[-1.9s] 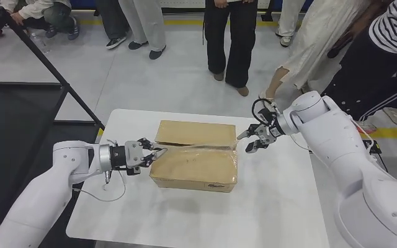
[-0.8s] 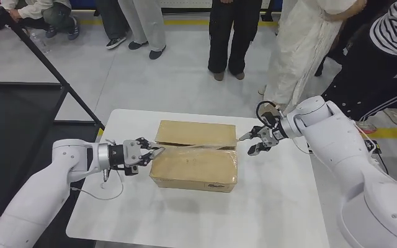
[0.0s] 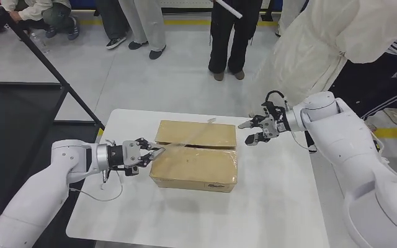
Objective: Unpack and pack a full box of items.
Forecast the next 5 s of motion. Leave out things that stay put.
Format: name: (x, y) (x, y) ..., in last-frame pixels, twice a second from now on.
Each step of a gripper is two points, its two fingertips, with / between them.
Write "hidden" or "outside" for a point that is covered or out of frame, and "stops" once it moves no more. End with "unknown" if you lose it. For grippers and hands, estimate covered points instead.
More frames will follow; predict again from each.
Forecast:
clear tape strip: (187, 141) (185, 143) (184, 144) (184, 144) (185, 146) (187, 153) (188, 159) (189, 164) stops
robot's left gripper: (167, 151)/(167, 151) (169, 157)/(169, 156) (169, 158)/(169, 158) (169, 157)/(169, 157) (171, 158)/(171, 158) (177, 172)/(177, 172) (176, 183)/(176, 183) (176, 190)/(176, 189) (174, 190)/(174, 190) stops
robot's right gripper: (237, 124)/(246, 143) (233, 111)/(246, 143) (212, 109)/(236, 132) (202, 109)/(230, 127) (192, 117)/(225, 127) (191, 115)/(223, 125) (183, 128)/(218, 125) (188, 140)/(223, 131) (192, 135)/(228, 129) (197, 130)/(232, 127) (208, 131)/(221, 130)

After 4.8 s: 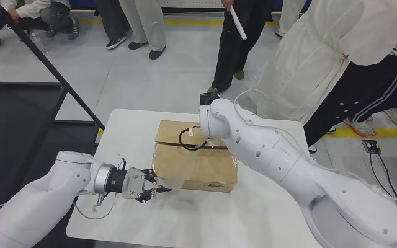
clear tape strip: (190, 164) (191, 164) (192, 163) (192, 163) (192, 163) (193, 163) (193, 164) (193, 163) (191, 160) (193, 155) (192, 153)
robot's left gripper: (173, 191)/(174, 190) (174, 192)/(174, 191) (174, 192)/(174, 191) (175, 192)/(175, 191) (175, 190)/(175, 190) (168, 175)/(168, 174) (166, 172)/(166, 171) (169, 176)/(169, 176) (167, 169)/(167, 169) (165, 160)/(165, 160) (165, 156)/(165, 156)
robot's right gripper: (203, 131)/(227, 129) (210, 130)/(217, 130) (212, 132)/(219, 132) (210, 133)/(218, 134) (212, 133)/(212, 133) (210, 125)/(210, 125) (223, 139)/(223, 139) (223, 140)/(223, 140) (227, 138)/(227, 138) (230, 145)/(230, 145) (229, 145)/(229, 145)

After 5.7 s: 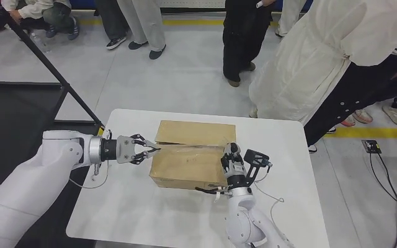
robot's right gripper: (228, 143)/(228, 143) (230, 142)/(230, 142) (232, 145)/(232, 145) (232, 147)/(232, 147) (227, 147)/(236, 149) (227, 146)/(239, 149) (225, 145)/(244, 149) (226, 143)/(245, 148) (225, 143)/(253, 150) stops

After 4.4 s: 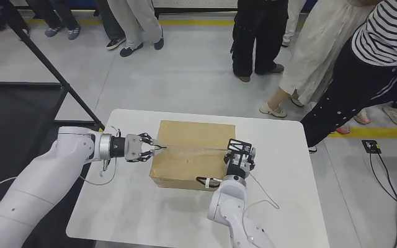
robot's left gripper: (168, 149)/(168, 149) (168, 149)/(168, 148) (170, 150)/(170, 149) (170, 150)/(170, 150) (170, 150)/(170, 149) (169, 148)/(169, 148) (167, 148)/(167, 148) (167, 147)/(167, 147) (165, 150)/(165, 143) (159, 153)/(158, 132) (146, 153)/(144, 131)
robot's right gripper: (228, 144)/(255, 152) (229, 142)/(255, 150) (228, 137)/(263, 149) (224, 136)/(229, 139) (223, 144)/(223, 144) (210, 145)/(210, 145) (198, 147)/(198, 147) (190, 148)/(190, 148) (187, 148)/(187, 148) stops

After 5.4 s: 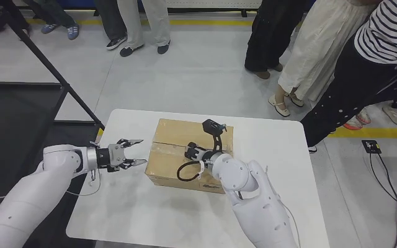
brown cardboard box: (191, 156) (191, 156) (191, 156) (191, 156) (193, 156) (196, 157) (200, 157) stops
clear tape strip: (192, 151) (192, 151) (192, 151) (192, 151) (194, 152) (197, 152) (200, 153) stops
robot's left gripper: (146, 165)/(142, 138) (134, 134)/(134, 134) (134, 144)/(125, 120) (131, 138)/(134, 136) (143, 143)/(144, 143) (155, 149)/(155, 149) (159, 152)/(159, 152) (153, 150)/(153, 150) (151, 149)/(151, 149) (151, 147)/(151, 147) (148, 145)/(148, 145)
robot's right gripper: (185, 147)/(185, 147) (186, 147)/(186, 147) (186, 147)/(186, 147) (184, 145)/(184, 145) (185, 147)/(185, 147) (185, 146)/(185, 146) (173, 147)/(174, 147) (164, 148)/(164, 148) (164, 150)/(164, 150) (181, 149)/(181, 150) (198, 146)/(199, 146)

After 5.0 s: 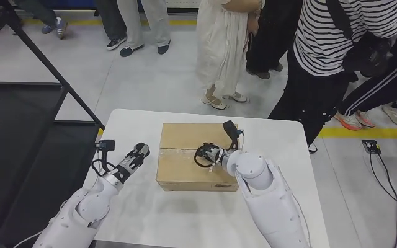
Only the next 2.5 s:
robot's right gripper: (198, 146)/(199, 146) (221, 142)/(221, 142) (239, 143)/(239, 143) (243, 142)/(243, 142) (239, 145)/(239, 146) (237, 152)/(237, 152)

